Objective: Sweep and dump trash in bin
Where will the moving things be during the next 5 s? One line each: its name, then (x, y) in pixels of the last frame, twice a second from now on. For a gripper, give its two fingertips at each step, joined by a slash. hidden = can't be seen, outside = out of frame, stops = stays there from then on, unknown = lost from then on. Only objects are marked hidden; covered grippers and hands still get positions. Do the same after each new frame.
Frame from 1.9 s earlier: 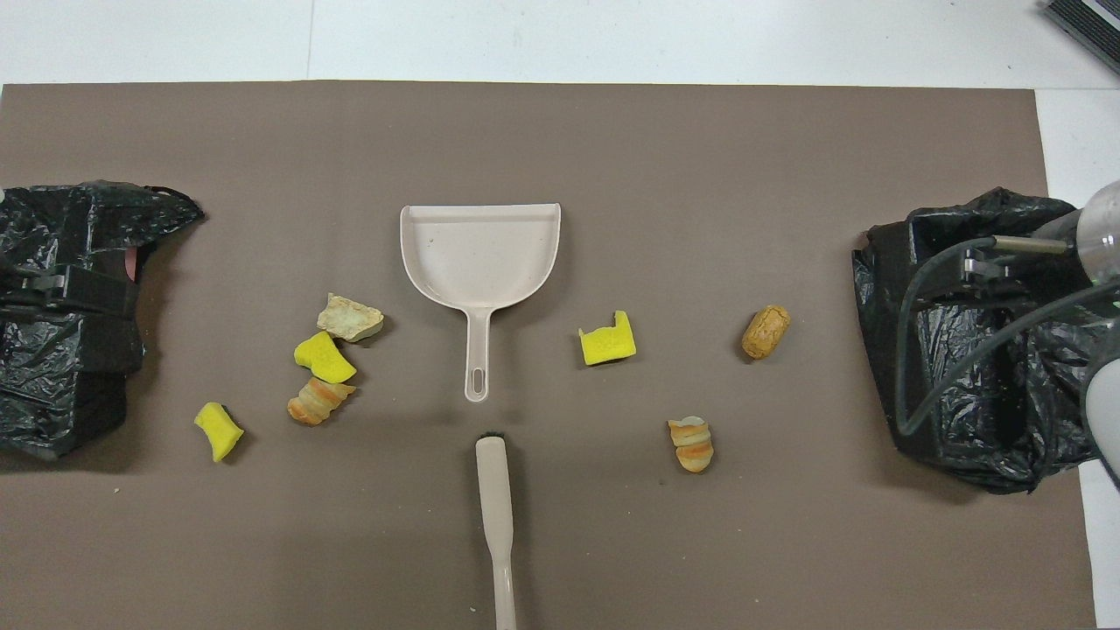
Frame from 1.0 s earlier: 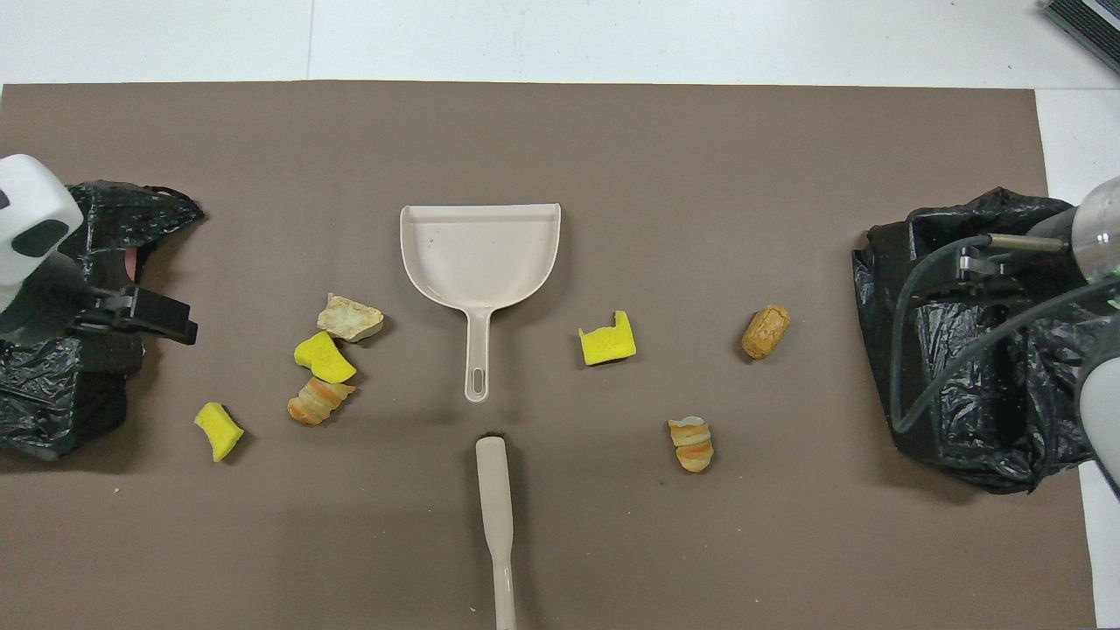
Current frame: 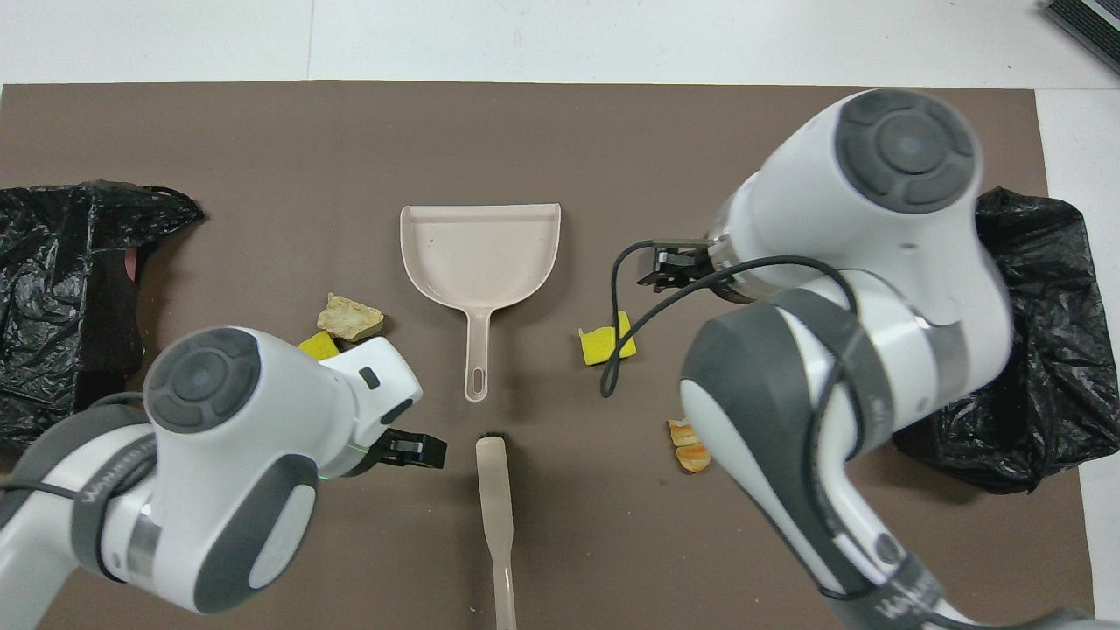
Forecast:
beige dustpan: (479, 270) (479, 270) (479, 270) (479, 270) (491, 253) (493, 230) (489, 234) (500, 271) (504, 299) (499, 312) (497, 315)
beige hand brush: (497, 534) (497, 534) (497, 534) (497, 534) (488, 533) (440, 504) (349, 474) (253, 484) (223, 484) (268, 452) (330, 407)
yellow sponge piece: (324, 357) (324, 357) (324, 357) (324, 357) (324, 357) (324, 357) (324, 357) (324, 357) (324, 357) (324, 357) (358, 319)
small yellow sponge piece: hidden (217, 429) (217, 429) (217, 429) (217, 429) (217, 429) (217, 429) hidden (230, 417) (265, 384) (329, 338)
pale croissant piece: (350, 317) (350, 317) (350, 317) (350, 317) (350, 317) (350, 317) (350, 317) (350, 317) (350, 317) (350, 317) (360, 293)
striped croissant piece: hidden (319, 401) (319, 401) (319, 401) (319, 401) (319, 401) (319, 401) (319, 401) (319, 401) (319, 401) (366, 379)
robot's left gripper: (432, 457)/(360, 448) (515, 524)/(446, 519) (539, 583)/(472, 584) (525, 582)/(489, 584) (506, 571)/(488, 573) (470, 543)/(453, 548) (379, 501)/(361, 510) (280, 483)/(265, 499) (256, 517)/(241, 531) (304, 480)/(288, 492) (351, 433)/(335, 442)
robot's right gripper: (728, 293)/(647, 285) (590, 318)/(517, 314) (524, 339)/(459, 340) (504, 350)/(452, 354) (496, 342)/(474, 343) (534, 295)/(512, 300) (562, 285)/(546, 300) (602, 271)/(598, 292) (592, 277)/(594, 299) (586, 286)/(588, 307) (586, 290)/(588, 311)

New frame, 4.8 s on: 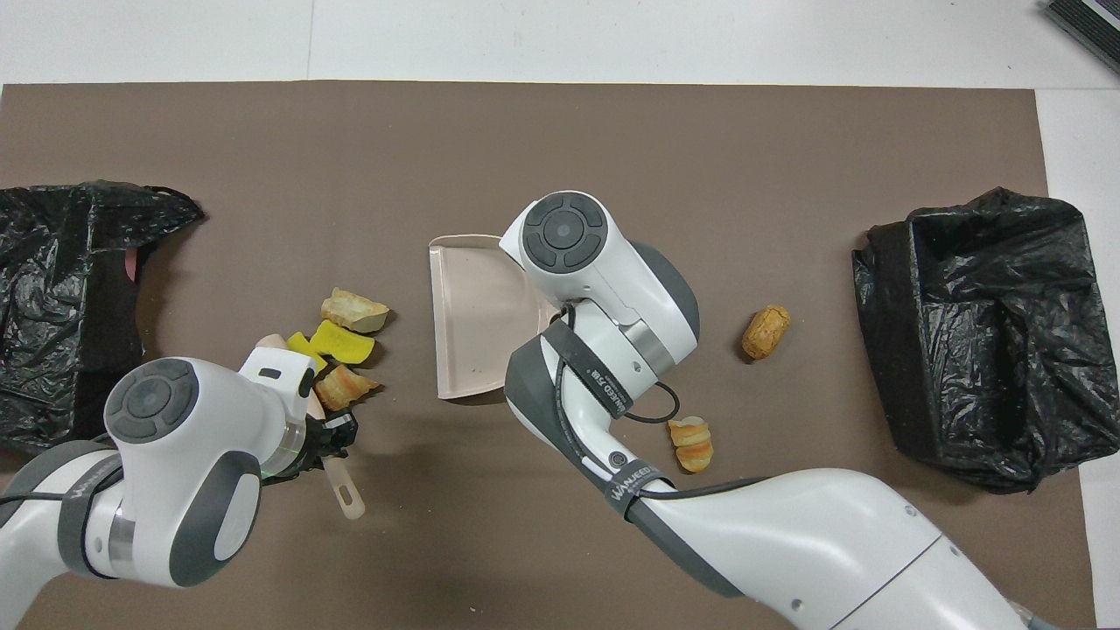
beige dustpan: (497, 315) (497, 315) (497, 315) (497, 315) (496, 315) (495, 315) (495, 315) (499, 305) (561, 271) (690, 279) (837, 287)
beige hand brush: (311, 420) (365, 382) (447, 368) (401, 344) (332, 311) (338, 312) (416, 360) (372, 344) (364, 384) (420, 463) (450, 500)
yellow sponge piece: (341, 341) (388, 277) (416, 246) (413, 244) (406, 250) (408, 254) (481, 249) (486, 240) (554, 204) (683, 207) (823, 218)
small yellow sponge piece: (306, 352) (372, 314) (469, 293) (485, 291) (489, 289) (488, 289) (510, 287) (518, 279) (585, 246) (715, 250) (861, 257)
pale croissant piece: (353, 310) (373, 261) (381, 257) (380, 257) (379, 258) (385, 261) (475, 286) (484, 280) (548, 249) (671, 256) (812, 266)
striped croissant piece: (343, 387) (407, 364) (501, 330) (508, 326) (508, 326) (507, 326) (507, 326) (512, 317) (577, 291) (707, 300) (849, 311)
robot's left gripper: (337, 449)/(321, 459) (390, 412)/(375, 420) (466, 404)/(450, 408) (440, 386)/(422, 390) (332, 352)/(314, 355) (340, 351)/(323, 351) (416, 403)/(399, 400) (375, 386)/(357, 385) (373, 426)/(355, 428) (439, 505)/(420, 507) (468, 540)/(447, 542)
robot's right gripper: (586, 290)/(588, 310) (586, 290)/(588, 311) (586, 291)/(588, 311) (585, 291)/(587, 312) (584, 292)/(585, 313) (583, 293)/(584, 314) (583, 293)/(584, 314) (588, 286)/(589, 307) (661, 257)/(661, 280) (809, 270)/(810, 294) (963, 274)/(964, 300)

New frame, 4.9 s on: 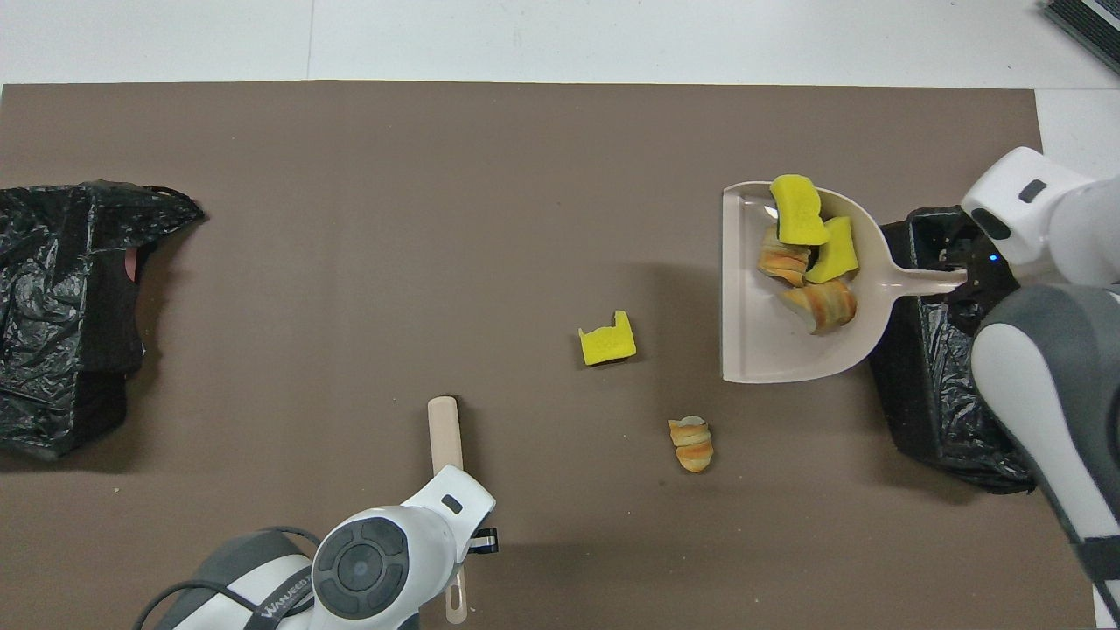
beige dustpan: (809, 280) (943, 315) (1050, 344) (1064, 357) (1083, 366) (1061, 342) (933, 281) (760, 211) (620, 184) (509, 208) (482, 229)
yellow sponge piece: (798, 210) (918, 248) (1012, 278) (980, 297) (936, 302) hidden hidden hidden (938, 299) stops
small yellow sponge piece: (833, 250) (968, 281) (1073, 305) (1047, 319) (996, 343) hidden hidden (991, 347) stops
pale croissant piece: (784, 259) (918, 292) (1023, 318) (1002, 326) (963, 326) hidden (964, 326) stops
striped croissant piece: (821, 304) (958, 334) (1065, 358) (1032, 375) (979, 395) (977, 404) hidden (977, 404) stops
robot's left gripper: (464, 537)/(446, 540) (465, 494)/(405, 506) (377, 415)/(307, 429) (286, 331)/(205, 341) (233, 303)/(145, 310) (224, 300)/(136, 306) (177, 297)/(89, 308) (127, 289)/(36, 298) (124, 287)/(32, 295) (135, 283)/(43, 286) (150, 288)/(59, 282)
robot's right gripper: (932, 271)/(933, 297) (1097, 296)/(1099, 322) outside outside outside outside (1082, 316)/(1066, 344) (843, 301)/(818, 315) (654, 273)/(630, 279) (517, 296)/(494, 296) (487, 313)/(466, 313)

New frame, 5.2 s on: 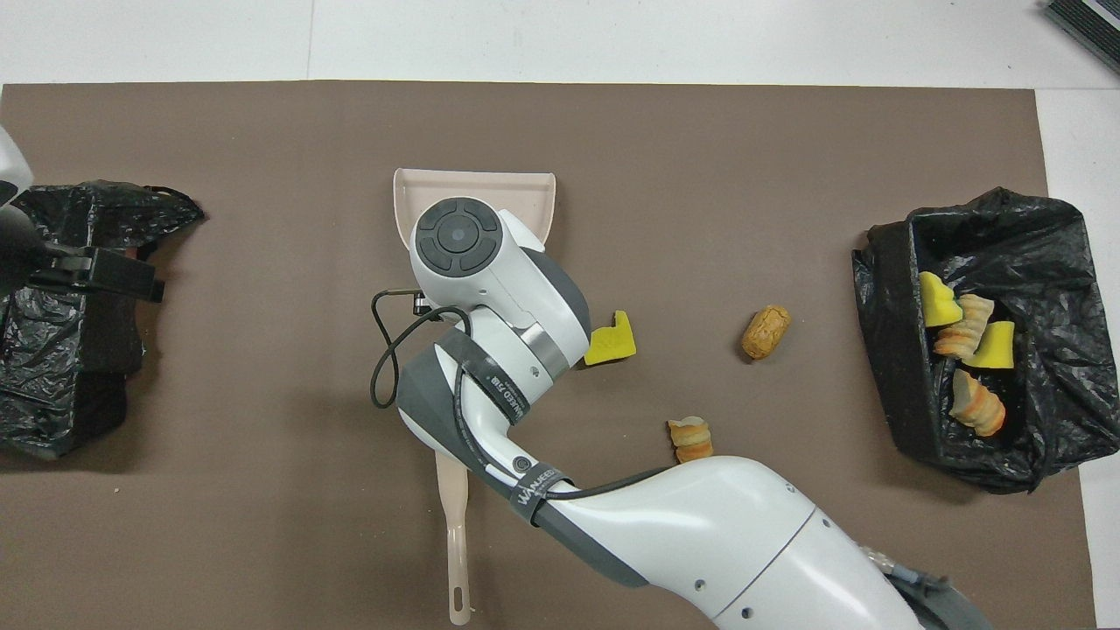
beige dustpan: (473, 236) (463, 242) (460, 243) (460, 243) (460, 243) (460, 243) (460, 243) (465, 243) (436, 207) (432, 210) (445, 262)
beige hand brush: (451, 497) (451, 497) (451, 497) (451, 497) (451, 497) (451, 497) (451, 498) (491, 505) (623, 498) (706, 500) (705, 505)
robot's left gripper: (150, 288)/(60, 282) (161, 290)/(72, 283) (174, 281)/(86, 272) (273, 264)/(191, 252) (378, 266)/(306, 252) (453, 298)/(387, 287) (485, 322)/(421, 315) (468, 319)/(445, 316) (425, 286)/(402, 282) (365, 278)/(347, 264) (342, 301)/(335, 281)
robot's right gripper: (482, 317)/(461, 317) (478, 326)/(445, 326) (489, 351)/(426, 353) (487, 493)/(421, 502) (491, 562)/(432, 574) (491, 572)/(438, 585) (468, 590)/(447, 592) (501, 605)/(481, 606) (622, 608)/(602, 604) (677, 593)/(658, 582) (668, 602)/(651, 590)

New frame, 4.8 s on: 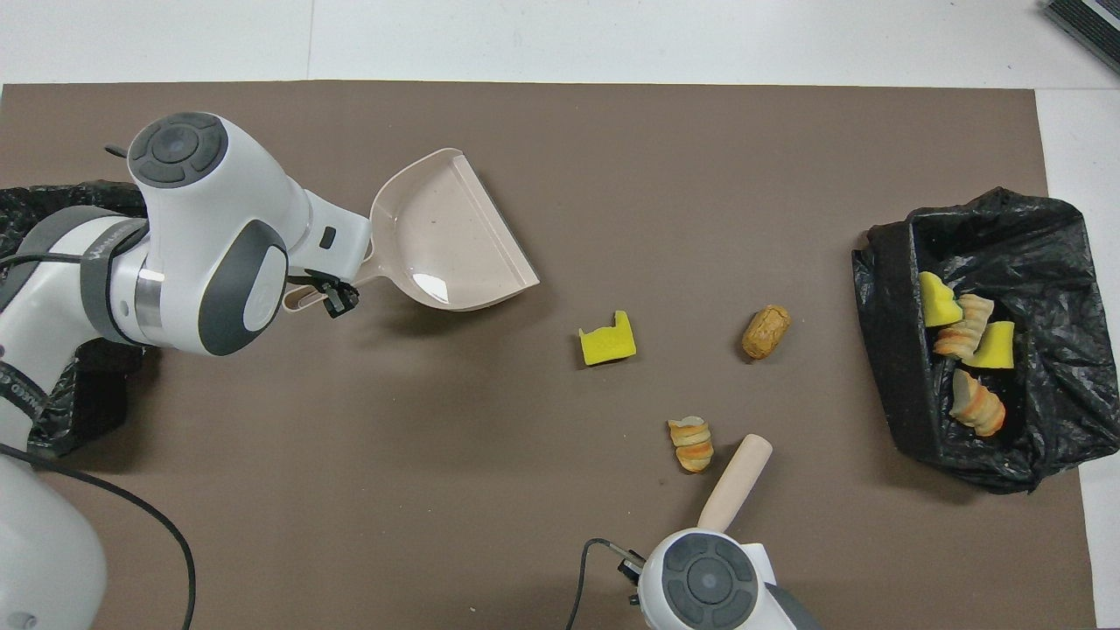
beige dustpan: (441, 241) (453, 301) (486, 351) (492, 353) (502, 344) (518, 330) (531, 329) (539, 348) (545, 358) (545, 346) (513, 312)
beige hand brush: (716, 516) (684, 485) (662, 412) (594, 427) (593, 395) (692, 357) (799, 348) (776, 364) (689, 390) (640, 397) (632, 422)
notched yellow sponge piece: (607, 340) (607, 340) (607, 340) (516, 351) (492, 348) (507, 336) (519, 336) (530, 357) (537, 366) (537, 349) (500, 313)
short striped croissant piece: (691, 443) (676, 425) (634, 387) (579, 404) (556, 399) (573, 382) (590, 377) (600, 396) (588, 408) (557, 393) (506, 358)
brown oval nugget: (765, 331) (765, 331) (765, 331) (765, 331) (765, 331) hidden (759, 332) (737, 339) (650, 366) (593, 375) (549, 348)
robot's left gripper: (349, 291)/(339, 272) (355, 325)/(352, 302) (387, 367)/(385, 344) (400, 377)/(397, 354) (408, 372)/(404, 350) (426, 364)/(421, 343) (438, 363)/(431, 342) (454, 395)/(447, 374) (458, 406)/(450, 385) (465, 390)/(458, 369) (432, 362)/(425, 341)
robot's right gripper: (674, 605)/(658, 592) (653, 563)/(636, 553) (637, 493)/(620, 486) (600, 519)/(581, 519) (598, 497)/(577, 498) (698, 450)/(677, 451) (825, 438)/(803, 435) (818, 442)/(797, 443) (708, 475)/(690, 478) (654, 497)/(635, 501) (673, 517)/(651, 517)

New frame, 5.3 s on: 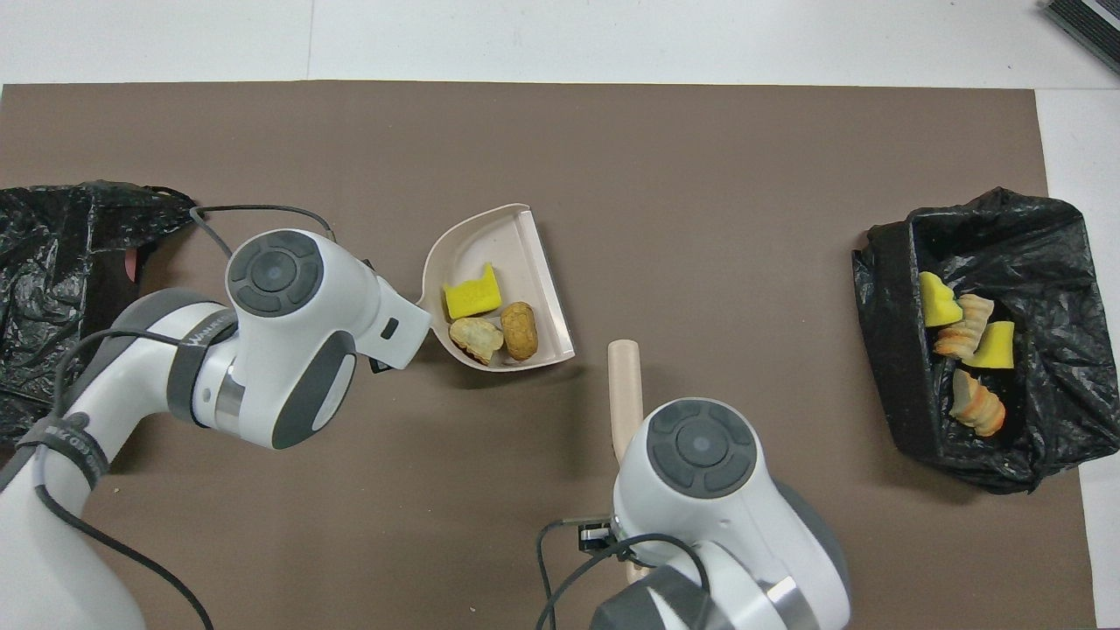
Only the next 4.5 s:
beige dustpan: (488, 290) (398, 270) (293, 265) (169, 283) (29, 321) (3, 329) hidden hidden hidden hidden
beige hand brush: (628, 443) (554, 489) (519, 511) (512, 514) stops
notched yellow sponge piece: (471, 292) (380, 267) (275, 260) (153, 278) (13, 316) hidden hidden hidden hidden (0, 279)
short striped croissant piece: (476, 338) (375, 316) (264, 312) (141, 332) (6, 373) hidden hidden (2, 371) stops
brown oval nugget: (520, 329) (422, 316) (314, 317) (188, 337) (45, 373) hidden (26, 359) (54, 359) stops
robot's left gripper: (393, 333)/(387, 311) (283, 294)/(281, 270) (158, 276)/(159, 250) (18, 298)/(20, 272) outside outside outside outside outside outside
robot's right gripper: (647, 549)/(625, 549) (561, 598)/(540, 599) (528, 611)/(508, 612) (532, 608)/(505, 610) (554, 573)/(484, 573) (672, 490)/(592, 487) (882, 398)/(786, 390) (949, 338)/(842, 328) (971, 325)/(863, 311) (994, 322)/(887, 305)

